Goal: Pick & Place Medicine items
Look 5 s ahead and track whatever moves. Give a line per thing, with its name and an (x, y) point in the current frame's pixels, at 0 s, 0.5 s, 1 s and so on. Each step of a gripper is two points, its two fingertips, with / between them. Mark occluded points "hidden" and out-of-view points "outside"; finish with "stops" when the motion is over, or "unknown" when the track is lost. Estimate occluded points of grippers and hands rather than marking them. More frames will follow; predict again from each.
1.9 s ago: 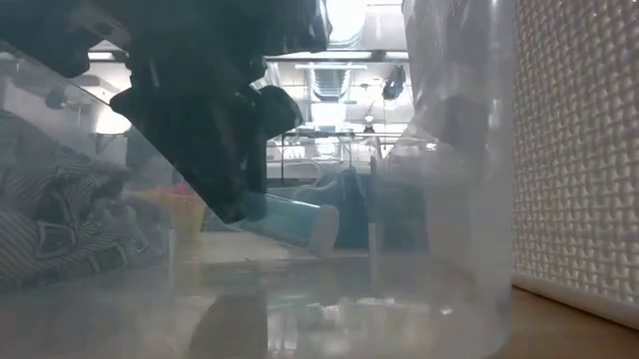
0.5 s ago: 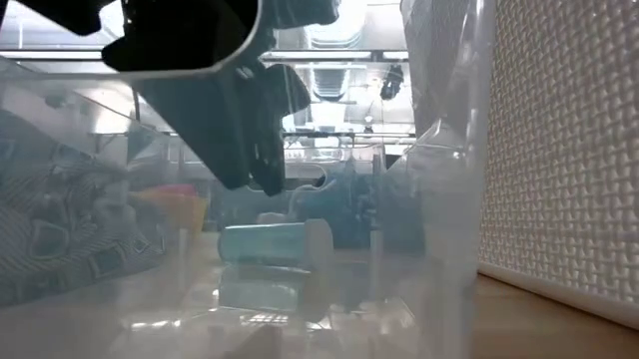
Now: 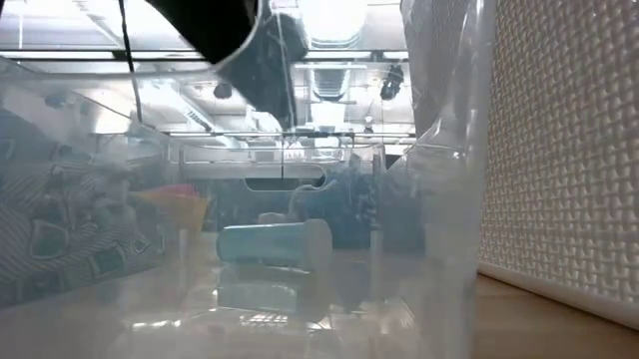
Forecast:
robot's left gripper: (291, 124)/(268, 107) (297, 50)/(289, 28) (263, 65)/(267, 53) (219, 84)/(231, 82) (169, 89)/(188, 93) (140, 99)/(162, 106) (102, 112)/(125, 118) (87, 129)/(109, 135) (77, 141)/(98, 150) (58, 154)/(81, 164) (55, 167)/(77, 177)

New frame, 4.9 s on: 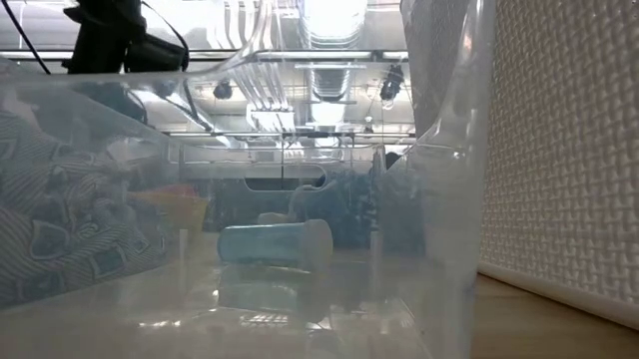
robot's left gripper: (54, 164)/(77, 175) (48, 174)/(75, 185) (44, 183)/(76, 196) (32, 199)/(61, 218) (28, 202)/(55, 222) (35, 199)/(65, 218) (21, 194)/(60, 212) (14, 190)/(49, 206) outside/(27, 196) outside/(32, 206) (41, 195)/(72, 207)

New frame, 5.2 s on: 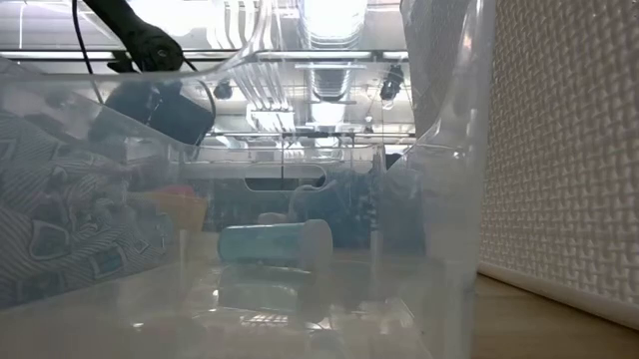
yellow plastic basket: (161, 214) (163, 203) (165, 200) (166, 209) (169, 216) (178, 217) (186, 217) stops
robot's left gripper: (55, 198)/(84, 209) (50, 202)/(78, 214) (42, 211)/(71, 223) (50, 208)/(78, 219) (86, 197)/(113, 206) (130, 211)/(157, 214) (146, 211)/(173, 213) (74, 187)/(100, 198) (42, 199)/(68, 212) (49, 206)/(76, 218) (42, 201)/(82, 222)

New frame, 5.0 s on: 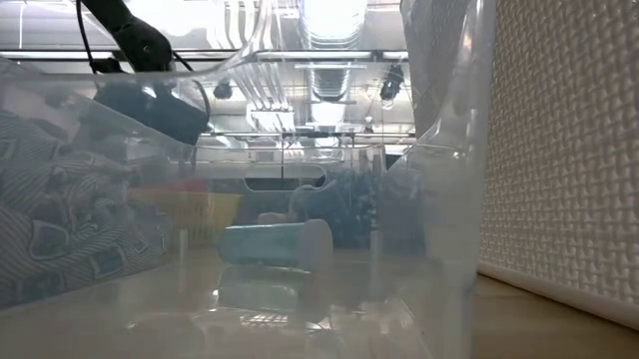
robot's left gripper: (42, 201)/(82, 222) (39, 199)/(78, 222) (42, 203)/(78, 226) (46, 202)/(75, 227) (33, 213)/(65, 238) (35, 214)/(59, 235) (32, 219)/(51, 236) (33, 220)/(51, 235) (53, 198)/(72, 212) (97, 183)/(116, 190) (165, 156)/(183, 153)

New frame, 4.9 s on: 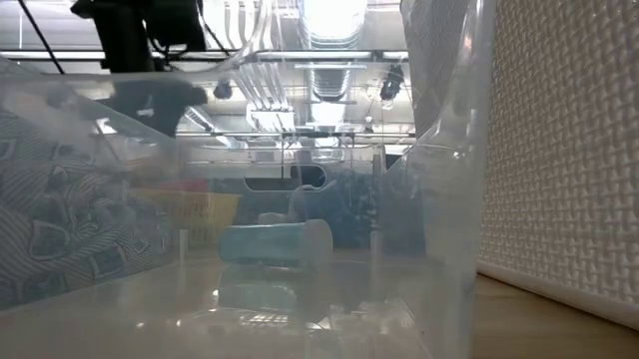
orange pill bottle with white cap: (146, 153) (207, 116) (237, 78) (240, 50) (238, 26) (230, 7) hidden hidden hidden hidden hidden
robot's left gripper: (151, 162)/(170, 161) (209, 131)/(221, 123) (244, 82)/(249, 69) (248, 50)/(248, 32) (247, 35)/(245, 13) (243, 21)/outside outside outside outside outside outside

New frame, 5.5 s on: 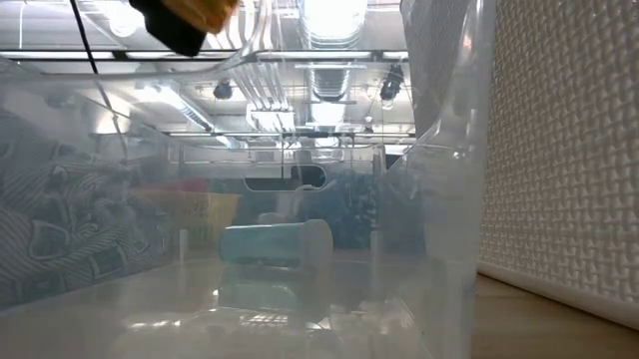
teal pill bottle with white cap: (277, 244) (277, 244) (277, 244) (259, 222) (230, 227) hidden hidden hidden hidden hidden hidden
orange pill bottle with white cap: (208, 2) (226, 58) (244, 115) (237, 132) (229, 154) (204, 213) (220, 221) (236, 230) (245, 231) (252, 230) (258, 229)
clear plastic bin: (250, 201) (250, 201) (250, 201) (222, 163) (218, 145) (223, 150) (250, 174) (276, 199) (282, 203) stops
robot's left gripper: outside (269, 69)/(238, 34) (266, 131)/(234, 113) (259, 151)/(226, 140) (259, 152)/(226, 140) (263, 152)/(223, 136) (265, 152)/(222, 135) (268, 131)/(226, 104) (266, 48)/outside (248, 17)/outside (247, 10)/outside

